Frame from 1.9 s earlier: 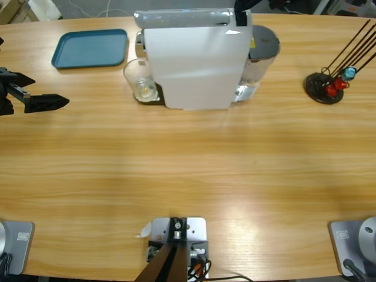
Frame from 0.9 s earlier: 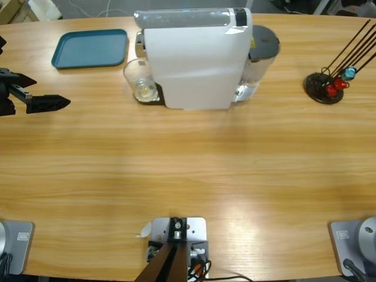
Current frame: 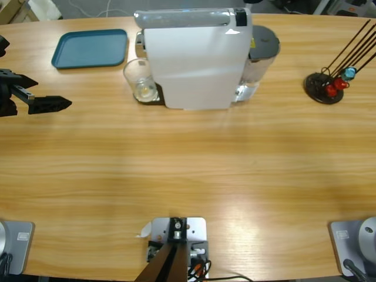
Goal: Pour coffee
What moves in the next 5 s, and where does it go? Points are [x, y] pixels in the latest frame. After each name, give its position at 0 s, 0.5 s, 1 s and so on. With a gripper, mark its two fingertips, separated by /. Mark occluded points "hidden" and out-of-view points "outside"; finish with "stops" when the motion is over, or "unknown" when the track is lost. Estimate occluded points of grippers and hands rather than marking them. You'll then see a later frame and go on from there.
robot's left gripper: [23, 79]/[56, 100] [25, 80]/[57, 101] [25, 80]/[57, 101] [25, 80]/[57, 101] [28, 81]/[60, 102] [46, 79]/[74, 103] [54, 82]/[80, 110] [46, 80]/[71, 108] [46, 80]/[71, 107] [34, 77]/[62, 103] [26, 70]/[56, 96]
robot's right gripper: outside outside [250, 3]/[250, 3] [254, 3]/[254, 3] [301, 54]/[340, 15] [288, 113]/[319, 79] [285, 126]/[313, 92] [286, 126]/[315, 93] [286, 130]/[315, 97] stops

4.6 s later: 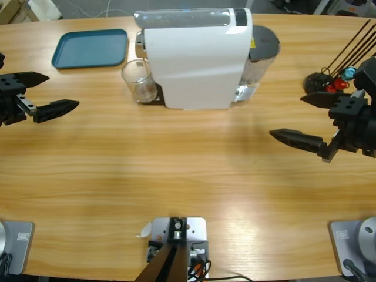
robot's left gripper: [33, 76]/[62, 102] [24, 69]/[54, 96] [23, 68]/[53, 95] [24, 69]/[54, 96] [25, 70]/[55, 97] [27, 72]/[56, 99] [27, 71]/[56, 98] [27, 71]/[56, 99] [30, 71]/[58, 99] [33, 72]/[60, 99] [47, 80]/[67, 104]

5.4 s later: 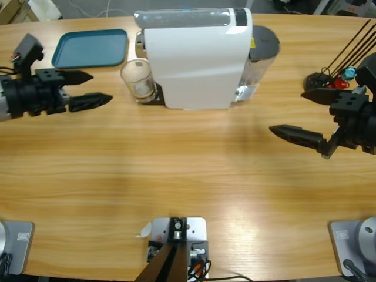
clear glass cup: [138, 81] [138, 81] [138, 81] [138, 81] [139, 81] [130, 76] [119, 70] [81, 43] [68, 32] [74, 42] [75, 45]
robot's left gripper: [81, 75]/[97, 95] [107, 77]/[118, 95] [108, 72]/[123, 91] [116, 71]/[131, 90] [128, 67]/[140, 83] [133, 71]/[139, 79] [124, 68]/[131, 76] [65, 34]/[77, 39] [54, 22]/[66, 23] [62, 36]/[74, 37] [58, 40]/[81, 40]

